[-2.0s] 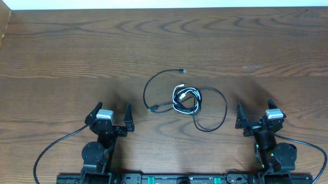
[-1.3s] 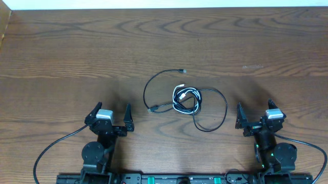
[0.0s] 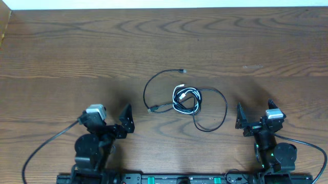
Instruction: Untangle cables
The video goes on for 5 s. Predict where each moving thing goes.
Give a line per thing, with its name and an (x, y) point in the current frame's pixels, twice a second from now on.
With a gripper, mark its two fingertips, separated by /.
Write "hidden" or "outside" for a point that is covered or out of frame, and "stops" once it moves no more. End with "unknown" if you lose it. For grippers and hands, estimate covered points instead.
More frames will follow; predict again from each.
black cable: (187, 100) (187, 100) (187, 100) (187, 100) (187, 100) (184, 99) (179, 97) (176, 88) (188, 94) (196, 99) (191, 96)
white cable: (187, 100) (187, 100) (187, 100) (187, 100) (187, 100) (181, 98) (171, 94) (169, 81) (183, 85) (194, 88) (197, 89)
robot's left gripper: (106, 106)/(130, 105) (114, 96)/(139, 93) (136, 88)/(155, 82) (160, 111)/(178, 99) (170, 112)/(181, 102) (175, 108)/(181, 103) (161, 102)/(162, 101) (155, 83)/(156, 82) (168, 74)/(169, 74) (182, 81)/(183, 81) (188, 79)/(189, 79)
robot's right gripper: (239, 104)/(267, 101) (239, 104)/(267, 101) (239, 104)/(267, 101) (238, 104)/(266, 101) (238, 104)/(266, 101) (238, 104)/(266, 101) (238, 104)/(266, 101) (229, 108)/(252, 100) (230, 111)/(233, 106) (218, 97)/(221, 95) (193, 93)/(193, 93)

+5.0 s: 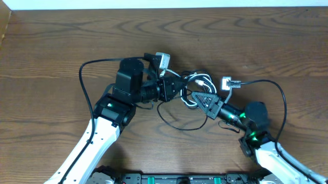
black cable: (191, 96) (193, 95) (192, 99) (190, 105) (189, 102) (181, 85) (179, 84) (194, 87) (196, 89) (194, 91) (193, 91)
white cable: (197, 89) (196, 91) (195, 93) (193, 98) (190, 96) (179, 75) (177, 76) (196, 79) (198, 82) (195, 84) (193, 82)
robot's left gripper: (187, 80)/(188, 80) (174, 68)/(176, 68) (173, 87)/(187, 92) (172, 93)/(186, 96) (180, 86)/(181, 86) (163, 69)/(164, 68) (160, 66)/(160, 66) (186, 70)/(187, 70) (189, 72)/(190, 72) (190, 76)/(191, 77) (185, 73)/(186, 73)
robot's right gripper: (193, 94)/(193, 94) (195, 91)/(196, 91) (191, 98)/(191, 98) (188, 104)/(188, 104) (187, 103)/(187, 103) (186, 106)/(195, 105) (188, 102)/(193, 100) (191, 96)/(192, 98) (195, 91)/(196, 95) (197, 89)/(197, 93) (187, 96)/(189, 103)

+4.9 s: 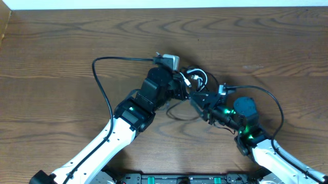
black cable: (192, 91) (195, 88) (195, 92) (191, 90) (184, 78) (182, 80) (180, 82) (183, 89) (185, 91) (187, 90) (190, 92)
white cable: (193, 82) (194, 80) (189, 83) (175, 87) (143, 74) (151, 71) (158, 67) (167, 71) (171, 76) (171, 82) (168, 80)
robot's left gripper: (187, 74)/(188, 75) (185, 73)/(186, 73) (177, 74)/(178, 73) (175, 87)/(176, 87) (130, 65)/(131, 64) (148, 52)/(149, 52) (150, 55)/(151, 55) (155, 57)/(156, 57) (165, 61)/(166, 61) (165, 66)/(166, 66) (156, 73)/(157, 73)
robot's right gripper: (190, 94)/(190, 101) (182, 99)/(186, 104) (180, 96)/(180, 96) (209, 73)/(209, 73) (246, 70)/(246, 70) (248, 93)/(250, 96) (241, 84)/(251, 90) (218, 95)/(229, 89) (176, 106)/(188, 99) (171, 95)/(171, 95) (200, 84)/(200, 84)

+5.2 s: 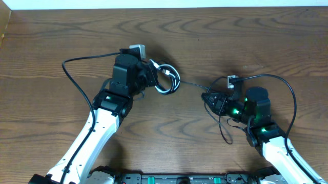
black cable: (192, 94) (194, 93) (195, 94) (194, 98) (193, 102) (192, 105) (191, 104) (191, 103) (193, 103) (193, 108) (194, 111)
white cable: (166, 78) (176, 79) (186, 83) (190, 87) (189, 90) (187, 92) (187, 92) (187, 92) (189, 91) (188, 93) (190, 95)
robot's left gripper: (156, 65)/(157, 65) (166, 60)/(167, 60) (176, 67)/(177, 67) (185, 70)/(189, 69) (165, 86)/(172, 83) (163, 86)/(170, 83) (167, 86)/(170, 84) (170, 74)/(171, 74) (177, 69)/(177, 69) (185, 81)/(186, 81) (183, 91)/(184, 91)
robot's right gripper: (203, 95)/(205, 95) (195, 97)/(209, 96) (195, 89)/(200, 91) (190, 93)/(191, 93) (190, 94)/(190, 94) (190, 94)/(190, 94) (190, 95)/(190, 95) stops

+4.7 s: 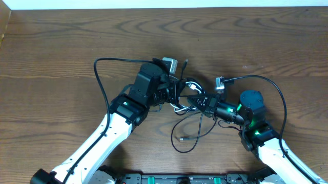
black cable: (192, 110) (196, 111) (197, 117) (196, 117) (194, 114) (192, 112) (190, 110) (187, 107) (176, 109) (163, 114) (162, 114)
white cable: (187, 95) (192, 96) (193, 97) (191, 95) (189, 93) (188, 91) (185, 92) (178, 95) (162, 104) (144, 111) (142, 105)
robot's left gripper: (185, 84)/(186, 84) (177, 89)/(190, 93) (154, 90)/(176, 83) (165, 110)/(179, 92) (172, 104)/(180, 92) (175, 99)/(184, 85) (183, 80)/(183, 80) (163, 79)/(164, 78) (144, 97)/(144, 97) (126, 106)/(126, 105) (127, 93)/(127, 92)
robot's right gripper: (189, 98)/(189, 98) (194, 96)/(194, 96) (197, 98)/(197, 98) (197, 98)/(197, 98) (194, 95)/(194, 95) (193, 94)/(193, 94) (194, 93)/(194, 94) (201, 103)/(204, 104) (190, 106)/(196, 100) (184, 115)/(197, 110) (191, 125)/(210, 128)

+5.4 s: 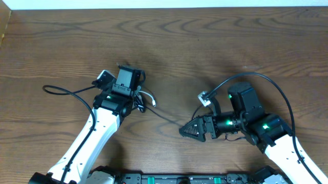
black cable: (161, 114) (171, 126) (172, 131) (172, 131) (172, 130) (172, 130) (172, 125) (171, 125) (171, 126) (172, 123) (173, 120)
white cable: (141, 100) (145, 107) (147, 118) (147, 119) (148, 119) (148, 118) (153, 114) (152, 114) (151, 115) (152, 110) (153, 112)
robot's left gripper: (126, 89)/(126, 88) (139, 95)/(139, 94) (143, 101)/(144, 100) (149, 104)/(149, 103) (150, 103)/(150, 102) (150, 103)/(150, 102) (143, 101)/(144, 100) (142, 101)/(142, 100) (141, 102)/(141, 101) stops
robot's right gripper: (180, 130)/(191, 125) (173, 122)/(183, 108) (173, 118)/(183, 107) (164, 118)/(171, 109) (153, 124)/(159, 118) (155, 116)/(155, 116) (172, 100)/(172, 100) (172, 117)/(183, 106) (156, 113)/(163, 107) (158, 102)/(158, 102) (177, 101)/(179, 100)

